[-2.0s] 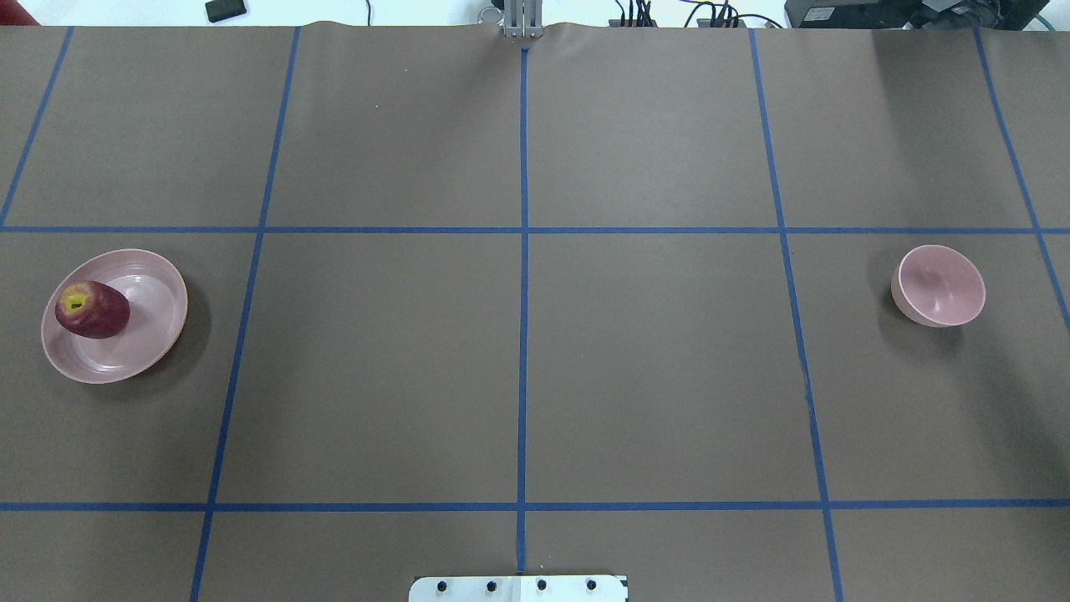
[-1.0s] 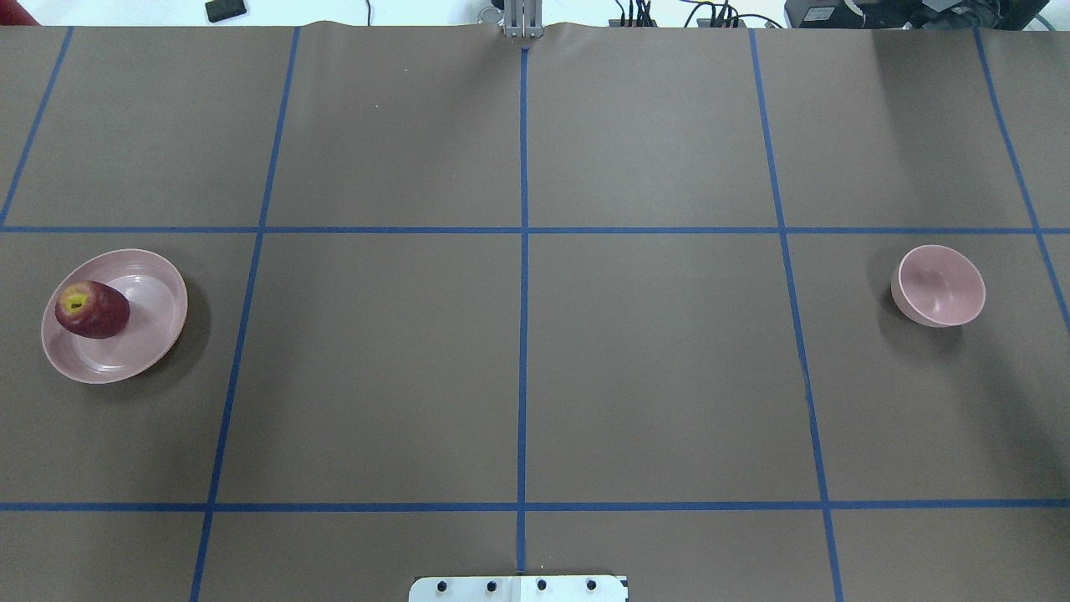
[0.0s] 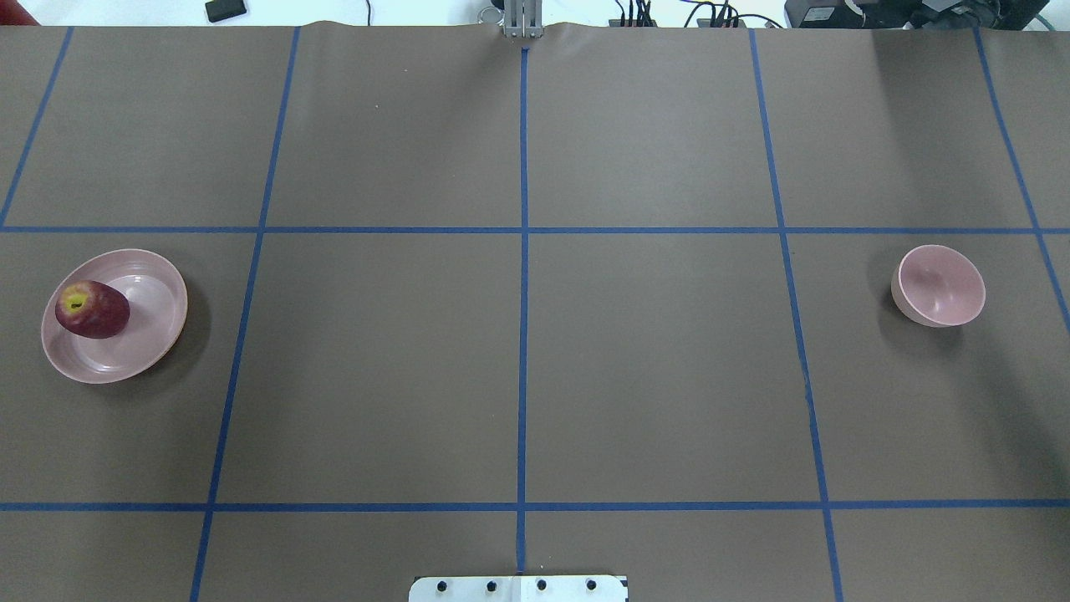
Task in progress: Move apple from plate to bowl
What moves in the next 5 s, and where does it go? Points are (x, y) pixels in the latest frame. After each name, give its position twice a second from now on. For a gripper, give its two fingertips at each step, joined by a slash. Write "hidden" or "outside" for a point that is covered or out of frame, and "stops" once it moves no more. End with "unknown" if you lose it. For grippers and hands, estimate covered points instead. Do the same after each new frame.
small pink bowl: (938, 286) (938, 286) (938, 286) (938, 286) (938, 286) (938, 286) (938, 286) (933, 283) (916, 277) (814, 258) (714, 242)
robot's left gripper: outside outside outside outside outside outside outside outside outside outside (18, 287)/(75, 295)
robot's right gripper: outside outside outside outside (1064, 252)/outside (978, 275)/(1030, 258) (951, 288)/(999, 271) (953, 284)/(970, 278) (948, 269)/(950, 269) (859, 248)/(861, 248) (742, 248)/(745, 248)

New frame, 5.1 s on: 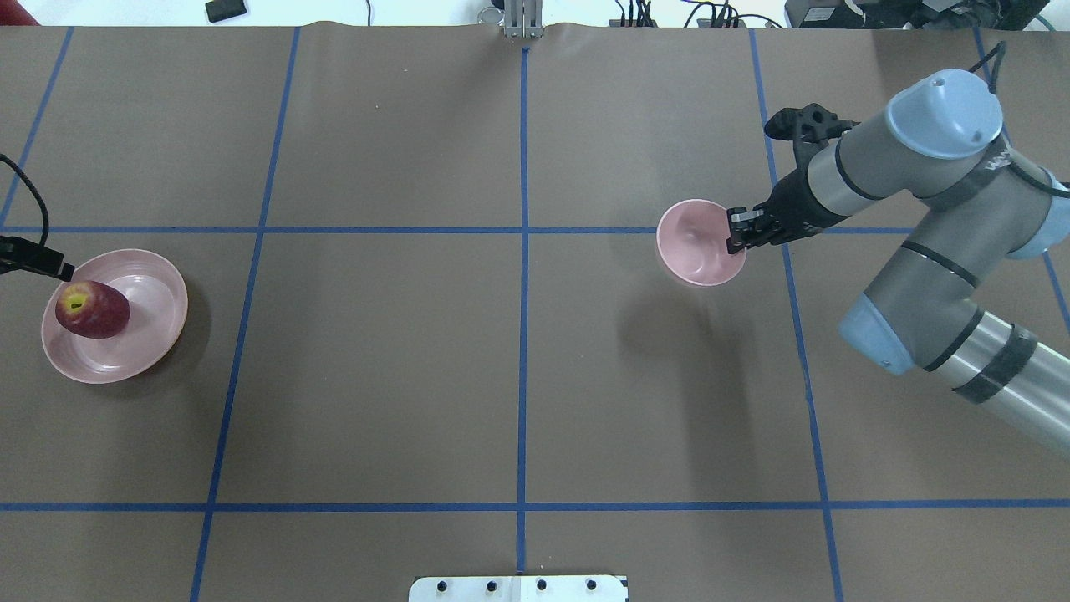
red apple: (92, 309) (92, 309) (93, 310) (106, 305) (161, 273) (216, 240) (298, 238) (394, 251) (491, 265) (532, 271) (532, 279)
small pink bowl: (702, 242) (647, 253) (612, 258) (561, 264) (545, 272) (530, 280) stops
robot's left gripper: (29, 292)/(86, 300) (70, 314)/(127, 322) (80, 331)/(137, 339) (99, 334)/(151, 341) (113, 330)/(160, 336) (191, 273)/(242, 273) (300, 266)/(353, 258) (400, 275)/(454, 263) (490, 292)/(544, 279) (513, 295)/(565, 284) (512, 302)/(563, 292)
robot's right gripper: (730, 249)/(733, 249) (679, 260)/(682, 260) (646, 264)/(648, 264) (593, 272)/(596, 272) (571, 282)/(574, 282) (563, 287)/(566, 287) (559, 289)/(573, 290) (610, 273)/(667, 278) (727, 251)/(785, 254) (787, 253)/(844, 253) (793, 255)/(851, 255)

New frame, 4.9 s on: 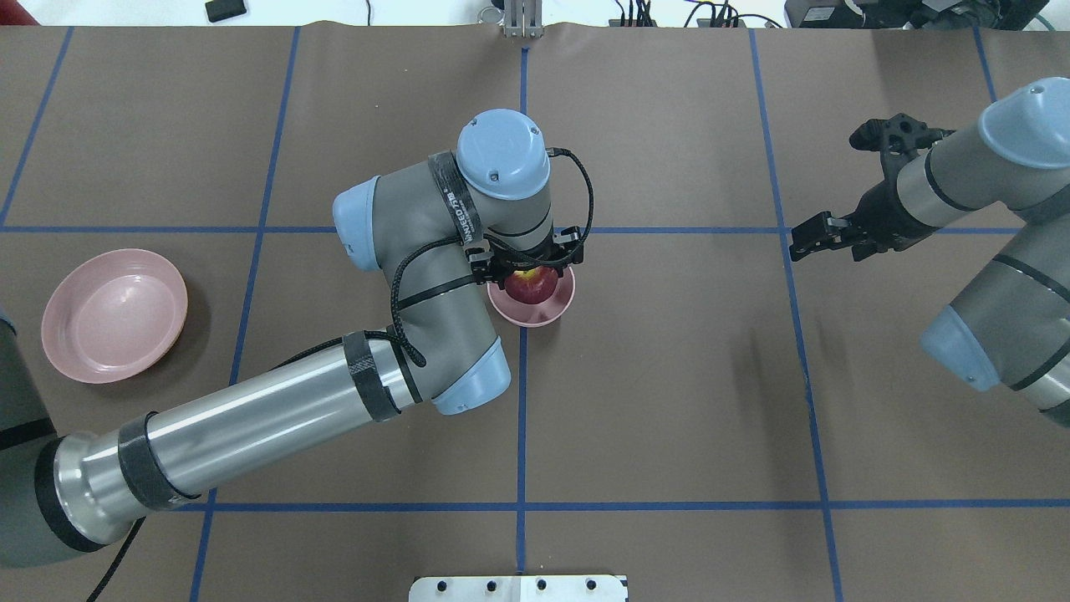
robot's left gripper: (511, 301)/(562, 291) (506, 304)/(565, 292) (422, 293)/(484, 284) (156, 251)/(223, 265) outside/(12, 240) outside outside outside outside outside outside
robot's right gripper: (793, 255)/(851, 255) (794, 255)/(851, 255) (810, 241)/(868, 242) (938, 203)/(995, 200) (1026, 186)/outside (1043, 185)/outside (1050, 191)/outside (1046, 191)/outside (1030, 191)/outside (1023, 195)/outside (1021, 195)/outside

